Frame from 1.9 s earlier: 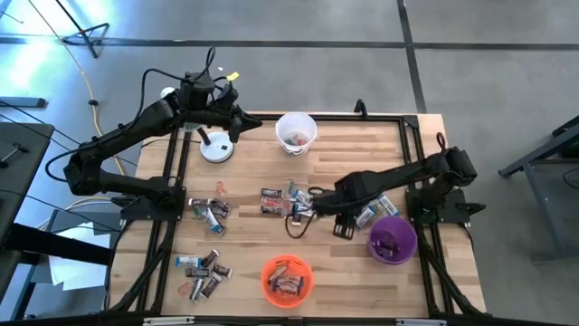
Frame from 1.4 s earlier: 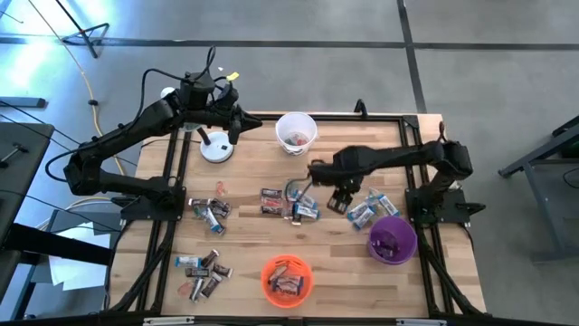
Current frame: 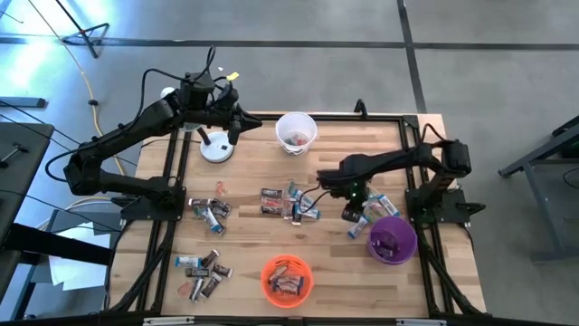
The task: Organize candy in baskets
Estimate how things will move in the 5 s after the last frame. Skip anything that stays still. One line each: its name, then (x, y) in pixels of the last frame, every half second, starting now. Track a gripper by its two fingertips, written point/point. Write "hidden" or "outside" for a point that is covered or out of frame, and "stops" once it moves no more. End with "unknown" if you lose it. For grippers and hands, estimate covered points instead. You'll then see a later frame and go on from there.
blue and white candy bar: (358, 209) (359, 209) (359, 208) hidden (357, 208) (346, 206) hidden hidden (294, 272) (288, 280) (284, 285)
robot's right gripper: (358, 213)/(361, 205) (354, 210)/(353, 201) (355, 216)/(354, 207) (357, 217)/(356, 207) (361, 213)/(361, 211) (344, 201)/(344, 201) (313, 224)/(313, 224) (294, 270)/(294, 270) (291, 270)/(292, 262) (330, 260)/(330, 250) (354, 231)/(353, 221)

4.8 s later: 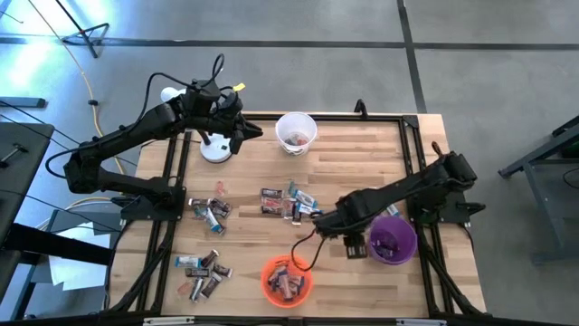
blue and white candy bar: hidden (358, 227) (358, 226) (353, 225) (337, 232) (308, 251) (287, 269) (281, 278) (278, 280) (277, 285) (277, 285)
robot's right gripper: (351, 239)/(350, 229) (356, 232)/(355, 223) (357, 234)/(357, 225) (357, 234)/(357, 233) (335, 224)/(335, 224) (306, 231)/(306, 230) (286, 273)/(286, 273) (287, 279)/(287, 277) (289, 279)/(287, 269) (325, 254)/(326, 244) (345, 210)/(346, 200)

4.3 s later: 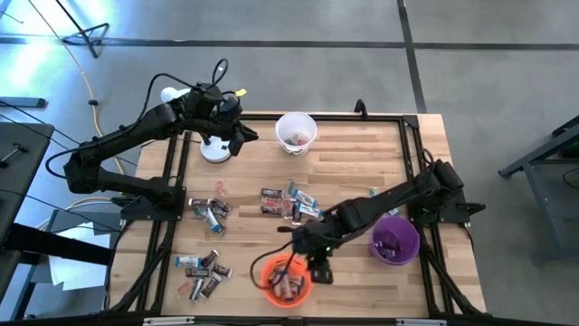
robot's left gripper: (256, 135)/(257, 137) (258, 133)/(258, 135) (256, 127)/(257, 130) (248, 113)/(250, 115) (246, 96)/(248, 98) (253, 98)/(255, 100) (263, 116)/(265, 118) (271, 133)/(272, 135) stops
robot's right gripper: (308, 269)/(307, 259) (345, 222)/(346, 212) (342, 196)/(344, 187) (341, 181)/(345, 174) (346, 175)/(351, 168) (362, 180)/(367, 174) (371, 191)/(376, 185) (369, 196)/(373, 190) (368, 190)/(375, 186) (369, 193)/(377, 191) (368, 198)/(376, 196)

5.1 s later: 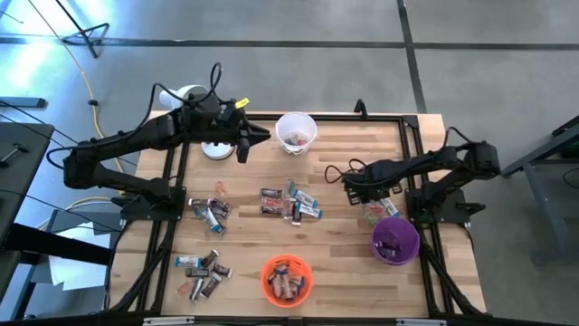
small teal wrapped candy: (373, 197) hidden hidden hidden hidden hidden hidden hidden hidden hidden (292, 138)
robot's left gripper: (269, 133)/(270, 135) (269, 132)/(270, 134) (267, 129)/(269, 132) (267, 125)/(269, 127) (266, 121)/(268, 123) (266, 119)/(268, 121) stops
robot's right gripper: (368, 199)/(376, 196) (370, 199)/(371, 199) (366, 191)/(366, 191) (338, 133)/(338, 133) (309, 125)/(309, 125) (296, 122)/(299, 119) (297, 129)/(302, 121) (300, 135)/(303, 127) (299, 131)/(302, 121) (309, 131)/(312, 122) (317, 135)/(322, 128)

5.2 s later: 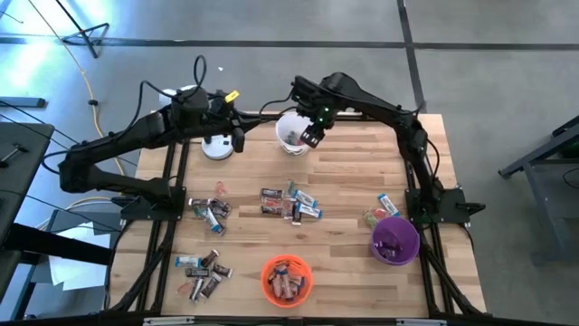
robot's left gripper: (258, 118)/(260, 120) (258, 123)/(259, 125) (263, 141)/(264, 144) (267, 144)/(267, 147) (278, 141)/(279, 144) (280, 140)/(282, 142) (277, 130)/(278, 132) (270, 120)/(272, 122) stops
robot's right gripper: (315, 138)/(321, 130) (313, 142)/(320, 134) (311, 150)/(317, 141) (321, 145)/(327, 136) (367, 169)/(374, 161) (377, 195)/(383, 188) (377, 202)/(385, 196) (381, 205)/(389, 200) (384, 203)/(392, 199) (385, 206)/(393, 202) (389, 204)/(390, 204)

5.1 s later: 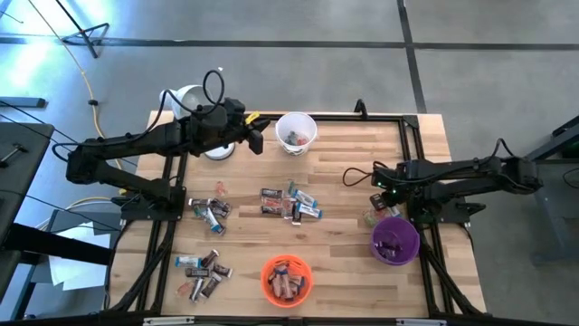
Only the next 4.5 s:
blue and white candy bar: (391, 205) (383, 199) (354, 212) (322, 232) (299, 252) (282, 269) stops
robot's left gripper: (267, 119)/(269, 120) (266, 119)/(269, 121) (267, 120)/(270, 123) (274, 135)/(275, 138) (276, 148)/(277, 151) (277, 156)/(277, 159) (277, 157)/(277, 160) (277, 166)/(277, 169) (275, 160)/(275, 163) (276, 150)/(277, 153)
robot's right gripper: (389, 204)/(390, 204) (381, 197)/(381, 196) (359, 190)/(360, 190) (319, 226)/(319, 226) (293, 266)/(293, 265) (284, 271)/(287, 268) (296, 274)/(302, 267) (343, 238)/(349, 231) (369, 214)/(374, 205) (378, 209)/(382, 201)

